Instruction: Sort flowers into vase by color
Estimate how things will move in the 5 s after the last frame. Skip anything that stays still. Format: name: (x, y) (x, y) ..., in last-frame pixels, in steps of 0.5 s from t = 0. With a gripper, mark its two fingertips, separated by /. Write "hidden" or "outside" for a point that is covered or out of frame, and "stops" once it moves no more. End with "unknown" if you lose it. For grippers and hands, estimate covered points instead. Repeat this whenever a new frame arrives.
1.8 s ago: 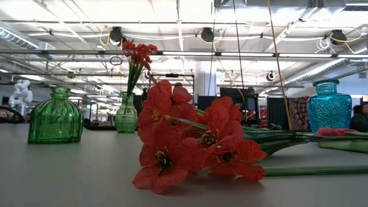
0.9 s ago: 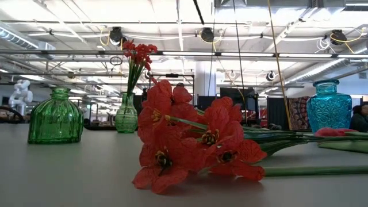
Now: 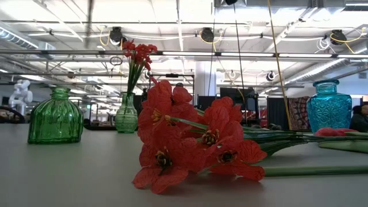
red flower bunch: (89, 20) (87, 28) (88, 26) (102, 24) (107, 22) (100, 23) (91, 24) (96, 26) (108, 32) (108, 31) (110, 29)
robot's left gripper: outside outside outside outside outside (95, 3)/(95, 3) (90, 14)/(90, 14) (93, 15)/(93, 15) (106, 35)/(106, 35) (106, 34)/(106, 34) (106, 24)/(106, 24)
robot's right gripper: outside outside outside outside outside/(189, 8) (184, 1)/(187, 14) (184, 2)/(187, 14) (185, 2)/(187, 14) (187, 4)/(189, 16) (189, 2)/(191, 14) (189, 2)/(191, 14)

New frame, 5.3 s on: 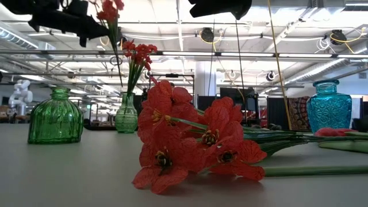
red flower bunch: (113, 30) (118, 38) (123, 54) (123, 66) stops
red flower bunch: (212, 138) (212, 138) (212, 138) (212, 138) (212, 138) (212, 138) (212, 138) (212, 138) (212, 138) (212, 138) (201, 130)
robot's left gripper: (111, 32)/(111, 32) (117, 40)/(117, 40) (120, 45)/(120, 44) (119, 45)/(120, 39) (110, 22)/(110, 16) (98, 7)/outside (82, 2)/outside (77, 6)/outside stops
robot's right gripper: (189, 2)/(191, 14) (191, 4)/(192, 16) (191, 5)/(193, 17) (192, 5)/(193, 17) (195, 2)/(194, 16) (239, 25)/(229, 36) (262, 52)/(247, 59) (269, 122)/(251, 117) (289, 129)/(266, 125) (291, 151)/(271, 144) (285, 151)/(272, 146)

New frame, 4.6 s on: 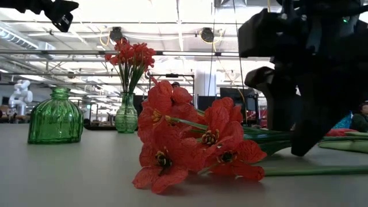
red flower bunch: (212, 138) (199, 128) (185, 119) (163, 56) (200, 17) (256, 12) (261, 15) (231, 29) (183, 22) (165, 22) (155, 24)
robot's left gripper: (76, 5)/outside (76, 5)/outside (76, 5)/outside (76, 5)/outside (76, 5)/outside (76, 5)/outside (76, 5)/outside (78, 7)/outside (84, 9)/outside (100, 12)/(94, 4) (121, 14)/(116, 6)
robot's right gripper: (294, 154)/(273, 147) (282, 150)/(273, 147) (260, 140)/(259, 140) (207, 76)/(207, 76) (188, 13)/(189, 13) outside (250, 6)/(251, 6) (218, 3)/(218, 3) outside outside outside

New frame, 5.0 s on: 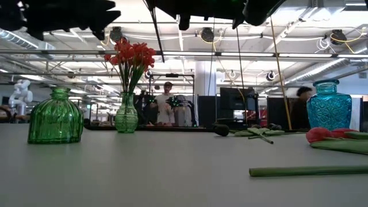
red flower bunch: (155, 24) (155, 27) (155, 28) (157, 30) (158, 32) (148, 28) (133, 28) (117, 29) (117, 32) (121, 35) (121, 37)
robot's left gripper: (121, 14)/(116, 6) (140, 3)/outside outside outside outside outside (127, 6)/(127, 5) (117, 14)/(117, 14) (122, 26)/(123, 26) (128, 35)/(128, 35) (127, 38)/(128, 38)
robot's right gripper: outside (145, 2)/(145, 2) (144, 2)/(144, 3) (143, 6)/(144, 8) (142, 7)/(144, 11) (155, 1)/(157, 7) (171, 2)/(170, 8) outside outside outside outside

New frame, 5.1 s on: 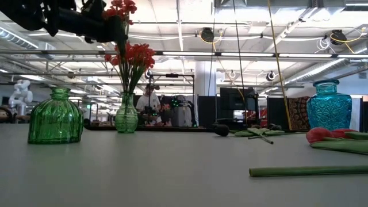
red flower bunch: (121, 37) (122, 40) (121, 51) (118, 56) (117, 58) (118, 60) (120, 67) stops
robot's left gripper: (128, 38)/(128, 37) (128, 40)/(131, 39) (126, 49)/(130, 48) (117, 53)/(122, 54) (116, 56)/(120, 56) (111, 55)/(117, 55) (99, 53)/(106, 51) (98, 31)/(98, 18) (96, 35)/(82, 16) (112, 12)/outside (133, 50)/(126, 42)
robot's right gripper: outside outside outside outside outside outside outside outside outside outside (297, 30)/(299, 44)

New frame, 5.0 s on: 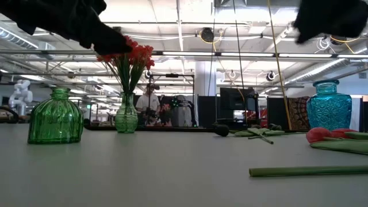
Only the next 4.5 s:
red tulip: (350, 135) (350, 135) (350, 135) (350, 135) (347, 135) (341, 135) (334, 135) (329, 120) (281, 56) (216, 29)
red tulip: (337, 142) (337, 142) (337, 142) (337, 142) (335, 142) (330, 143) (325, 143) (319, 143) stops
thick green flower stem: (308, 171) (308, 171) (308, 171) (308, 171) (309, 171) (312, 171) (314, 171) (317, 170) stops
robot's left gripper: (133, 50)/(126, 42) (136, 43)/(130, 37) (136, 43)/(130, 38) (136, 45)/(129, 39) (135, 46)/(129, 40) (135, 46)/(128, 40) (135, 47)/(128, 41) (135, 46)/(128, 40) (136, 42)/(130, 35) (134, 2)/outside
robot's right gripper: (297, 30)/(299, 44) (366, 91)/outside outside outside outside outside outside outside (301, 55)/(301, 55) (208, 31)/(208, 31)

